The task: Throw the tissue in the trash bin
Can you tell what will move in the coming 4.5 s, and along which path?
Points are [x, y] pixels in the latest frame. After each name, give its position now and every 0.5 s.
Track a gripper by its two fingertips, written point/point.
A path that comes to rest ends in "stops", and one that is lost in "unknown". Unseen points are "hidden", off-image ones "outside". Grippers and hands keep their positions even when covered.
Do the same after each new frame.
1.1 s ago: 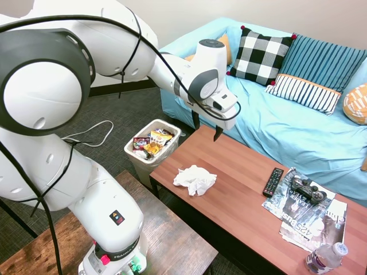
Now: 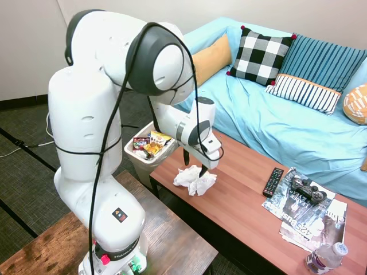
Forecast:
crumpled white tissue: [195, 179] [195, 181] [195, 181] [197, 182] [197, 181] [190, 165] [165, 137] [148, 136] [149, 138] [149, 144]
robot gripper: [187, 165]/[200, 177] [188, 171]/[200, 183] [189, 172]/[200, 184] [191, 175]/[197, 182] [192, 174]/[194, 176] [185, 158]/[187, 161] [159, 132]/[161, 134] [142, 132]/[145, 133] [144, 133]/[147, 134] [144, 132]/[151, 132]

